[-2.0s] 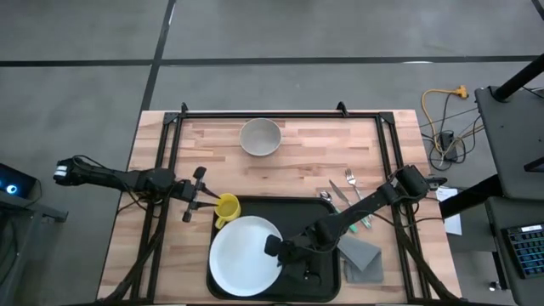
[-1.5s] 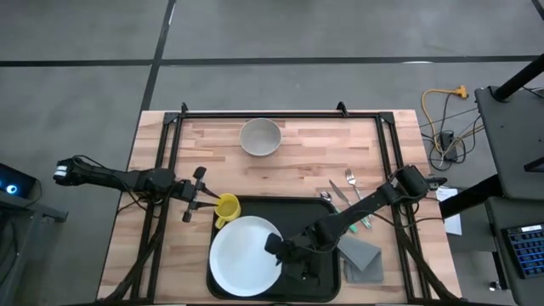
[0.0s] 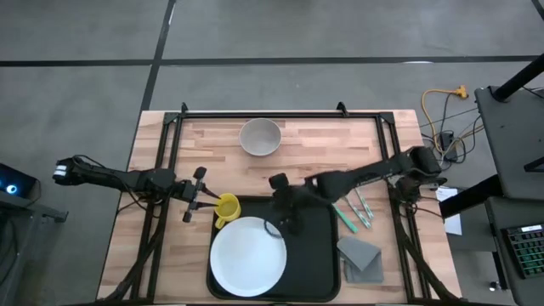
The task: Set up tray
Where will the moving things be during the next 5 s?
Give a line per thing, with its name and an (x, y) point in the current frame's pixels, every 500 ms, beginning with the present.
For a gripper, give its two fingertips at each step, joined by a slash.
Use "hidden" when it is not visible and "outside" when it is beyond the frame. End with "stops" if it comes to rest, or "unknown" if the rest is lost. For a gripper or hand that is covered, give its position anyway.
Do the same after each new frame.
light grey bowl: (260, 137) (260, 137) (260, 137) (260, 137) (260, 137) (260, 137) (260, 137) (260, 137) (262, 137) (268, 135) (273, 133)
robot's right gripper: (273, 212)/(270, 205) (274, 195)/(272, 188) (273, 173)/(272, 166) (275, 153)/(275, 146) (271, 149)/(271, 143) (273, 150)/(273, 143) (278, 150)/(278, 141) (278, 150)/(277, 141) (277, 155)/(275, 146) (276, 155)/(274, 149) (276, 151)/(276, 151)

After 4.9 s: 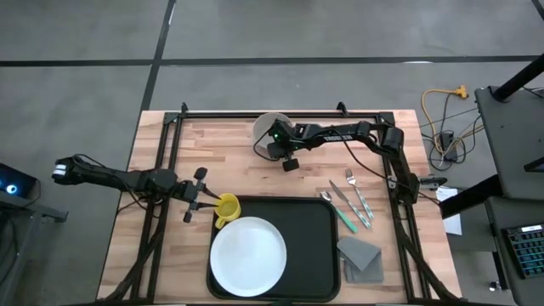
light grey bowl: (274, 132) (272, 136) (274, 135) (277, 146) (281, 160) (283, 176) (278, 197) (273, 218) (264, 227) (253, 244) (249, 249)
robot's right gripper: (276, 151)/(276, 150) (275, 156)/(275, 156) (275, 157)/(275, 157) (279, 162)/(279, 162) (281, 181)/(281, 181) (289, 198)/(289, 198) (291, 218)/(291, 218) (284, 237)/(284, 237) (276, 246)/(276, 246) (267, 261)/(267, 261) (264, 266)/(264, 266)

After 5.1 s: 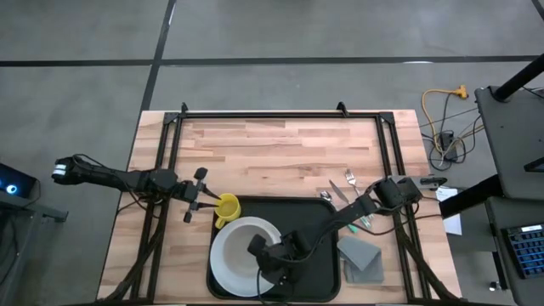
robot's right gripper: (264, 267)/(264, 267) (263, 273)/(263, 273) (263, 272)/(263, 272) (262, 270)/(262, 270) (261, 267)/(261, 267) (262, 267)/(261, 267) (263, 269)/(260, 266) (266, 269)/(260, 264) (268, 267)/(262, 262) (274, 263)/(270, 259) (272, 256)/(268, 252)

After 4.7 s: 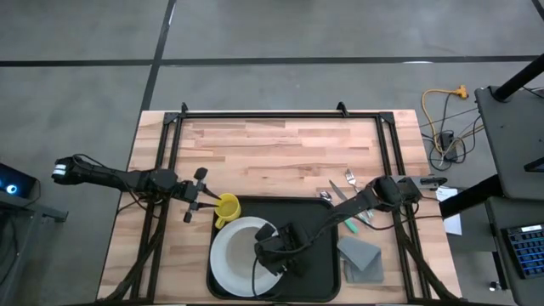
robot's right gripper: (278, 259)/(274, 255) (270, 256)/(267, 252) (273, 247)/(271, 242) (281, 243)/(279, 238) (275, 247)/(273, 243) (281, 243)/(280, 239) (288, 226)/(287, 222) (305, 219)/(305, 215) (310, 231)/(311, 227) (329, 250)/(330, 246) (344, 266)/(344, 262)

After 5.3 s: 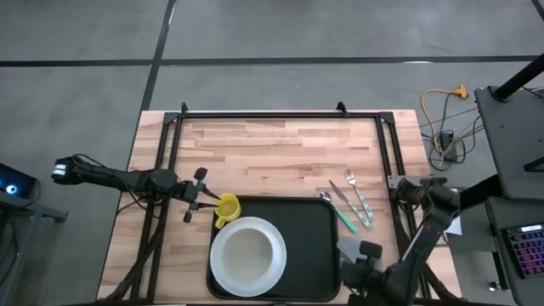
grey cloth napkin: (361, 259) (361, 259) (361, 259) (361, 259) (361, 259) (361, 259) (355, 256) (345, 221) (332, 212) (318, 234) (313, 243)
robot's right gripper: (353, 272)/(354, 268) (359, 291)/(360, 286) (362, 292)/(362, 288) (363, 282)/(365, 274) (359, 271)/(361, 260) (359, 263)/(360, 260) (355, 253)/(355, 253) (350, 200)/(350, 200) (329, 187)/(329, 187) (318, 238)/(318, 238) (322, 259)/(322, 259)

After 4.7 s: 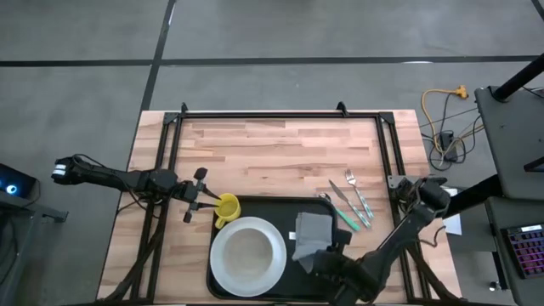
robot's right gripper: (318, 252)/(318, 252) (323, 262)/(323, 260) (326, 272)/(328, 261) (323, 269)/(326, 258) (322, 266)/(325, 255) (311, 258)/(314, 248) (315, 255)/(317, 245) (312, 253)/(314, 244) (313, 252)/(314, 242) (316, 229)/(321, 221) (337, 206)/(344, 203)

